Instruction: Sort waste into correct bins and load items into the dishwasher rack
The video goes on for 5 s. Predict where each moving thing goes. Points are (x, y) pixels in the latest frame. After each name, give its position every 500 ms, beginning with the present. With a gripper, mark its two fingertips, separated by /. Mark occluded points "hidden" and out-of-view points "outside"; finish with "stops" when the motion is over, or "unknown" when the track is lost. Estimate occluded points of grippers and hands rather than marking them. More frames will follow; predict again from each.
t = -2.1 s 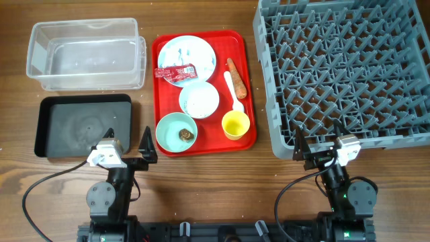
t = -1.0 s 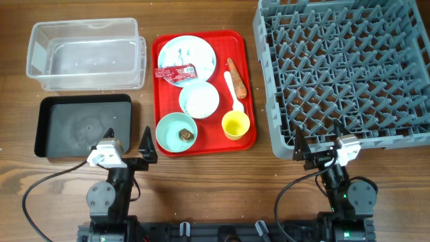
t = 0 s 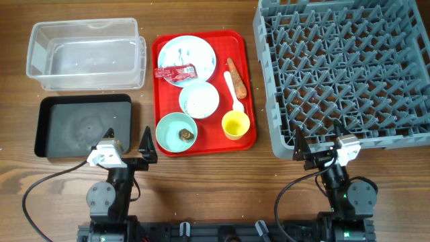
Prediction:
green bowl: (176, 132) (176, 132) (176, 132) (176, 132) (176, 132) (176, 132) (176, 132) (176, 132) (177, 129) (126, 120) (107, 105)
brown food lump: (186, 135) (186, 135) (186, 135) (186, 135) (186, 135) (186, 135) (186, 135) (186, 135) hidden (88, 120) (79, 124)
robot's left gripper: (113, 129)/(147, 127) (113, 129)/(147, 127) (113, 129)/(147, 127) (110, 127)/(143, 124) (104, 127)/(137, 122) (86, 91)/(126, 78) (168, 106)/(199, 101) (195, 129)/(205, 130) (197, 133)/(197, 133) (161, 105)/(161, 105) (72, 102)/(72, 102)
robot's right gripper: (298, 127)/(333, 120) (298, 127)/(333, 120) (298, 127)/(333, 120) (301, 125)/(337, 117) (302, 123)/(340, 113) (292, 75)/(325, 65) (284, 74)/(313, 72) (286, 77)/(314, 75) stops

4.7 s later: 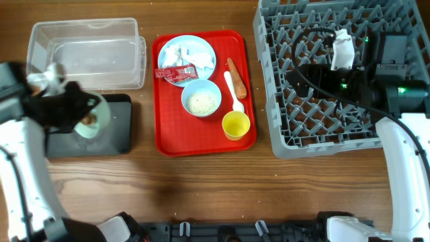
green bowl: (92, 115) (117, 99) (147, 96) (176, 130) (174, 133) stops
brown food lump: (88, 120) (73, 127) (62, 133) stops
light blue bowl: (201, 98) (201, 98) (201, 98) (201, 98) (201, 98) (201, 98) (201, 98) (139, 107) (92, 111) (77, 108) (82, 105)
white rice: (202, 103) (202, 103) (202, 103) (202, 103) hidden hidden hidden hidden (90, 127) (83, 136) (85, 133)
robot's left gripper: (102, 100)/(102, 100) (69, 97)/(69, 97) (163, 89)/(163, 89) (196, 137)/(196, 137) (198, 97)/(223, 105) (206, 100)/(221, 108) (214, 104)/(214, 104) (156, 89)/(156, 89) (90, 109)/(90, 109) (66, 99)/(66, 99) (66, 99)/(66, 99)

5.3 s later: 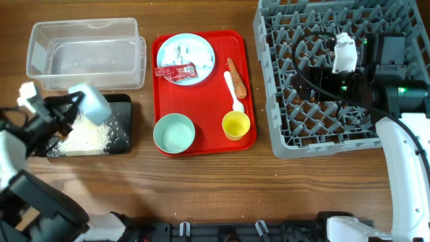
light blue bowl: (91, 104) (186, 79) (201, 96) stops
small crumpled white napkin: (173, 55) (173, 55) (173, 55) (173, 55) hidden hidden (87, 65) stops
large crumpled white napkin: (198, 58) (198, 58) (198, 58) (198, 58) (198, 58) (193, 59) hidden (116, 46) stops
red wrapper: (176, 73) hidden (176, 73) (176, 73) (176, 73) (174, 78) (174, 78) (174, 78) (175, 77) (170, 69) (135, 56)
robot's left gripper: (82, 94)/(82, 94) (196, 78)/(196, 78) (212, 101)/(222, 105) (162, 24)/(197, 24) (170, 56)/(198, 58) (185, 56)/(186, 56) (83, 49)/(100, 40) (118, 49)/(140, 41) (168, 65)/(190, 72) (179, 69)/(179, 69) (94, 49)/(115, 41)

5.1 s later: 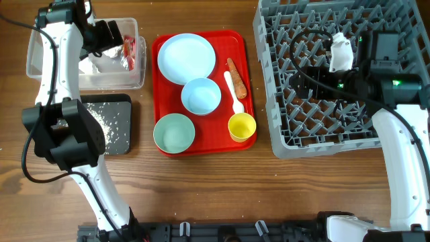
yellow cup: (242, 127) (242, 127) (239, 117) (232, 91) (224, 65) (242, 59) (260, 53) (291, 73) (329, 119) (316, 118) (316, 118)
robot's left gripper: (90, 53)/(120, 42) (154, 64)/(185, 57) (220, 122)/(244, 126) (222, 113)/(222, 113) (213, 64)/(213, 64) (214, 62)/(214, 62) (222, 65)/(223, 68) (169, 56)/(179, 56) (169, 63)/(184, 64) (169, 63)/(185, 65) (179, 79)/(196, 78)
robot's right gripper: (291, 81)/(320, 81) (291, 80)/(320, 81) (291, 81)/(320, 81) (289, 81)/(317, 82) (247, 70)/(257, 54) (239, 79)/(238, 60) (231, 80)/(230, 64) (300, 82)/(317, 85) (320, 112)/(342, 117) (308, 91)/(337, 98) (243, 64)/(269, 63)

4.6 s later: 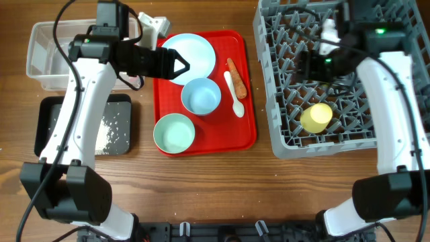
light blue bowl: (201, 96) (201, 96) (203, 94) (210, 97) (244, 65) hidden (306, 15) (298, 20) (288, 26) (279, 32) (279, 32)
robot's left gripper: (173, 64)/(188, 66) (177, 90)/(195, 87) (137, 86)/(165, 69) (137, 86)/(165, 69) (137, 86)/(166, 69) (137, 85)/(166, 69) (137, 85)/(165, 69) (137, 85)/(165, 69) (137, 86)/(165, 69) (137, 85)/(165, 69) (89, 86)/(111, 60)
robot's right gripper: (291, 76)/(319, 81) (242, 63)/(265, 63) (214, 98)/(222, 97) (222, 102)/(222, 102) (264, 62)/(264, 62) outside outside (298, 18)/(308, 10) (261, 30)/(280, 10) (212, 91)/(238, 75) (189, 113)/(210, 109)

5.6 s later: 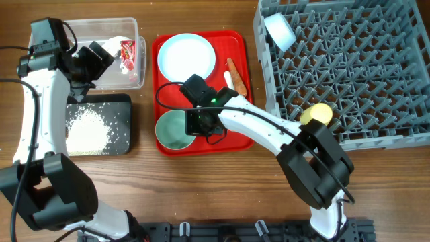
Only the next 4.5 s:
green bowl: (175, 130) hidden hidden (318, 58) hidden hidden (287, 87) stops
light blue plate: (186, 59) (186, 59) (186, 59) (186, 59) (186, 59) (186, 59) (186, 59) (182, 71) (209, 57) (310, 22)
robot's right gripper: (195, 131)/(195, 131) (223, 100)/(223, 100) (328, 50)/(328, 49) (325, 56)/(325, 55) (290, 63)/(300, 56) (245, 76)/(273, 57) (193, 61)/(212, 63) (211, 76)/(211, 76) (232, 66)/(232, 66) (372, 8)/(372, 8)

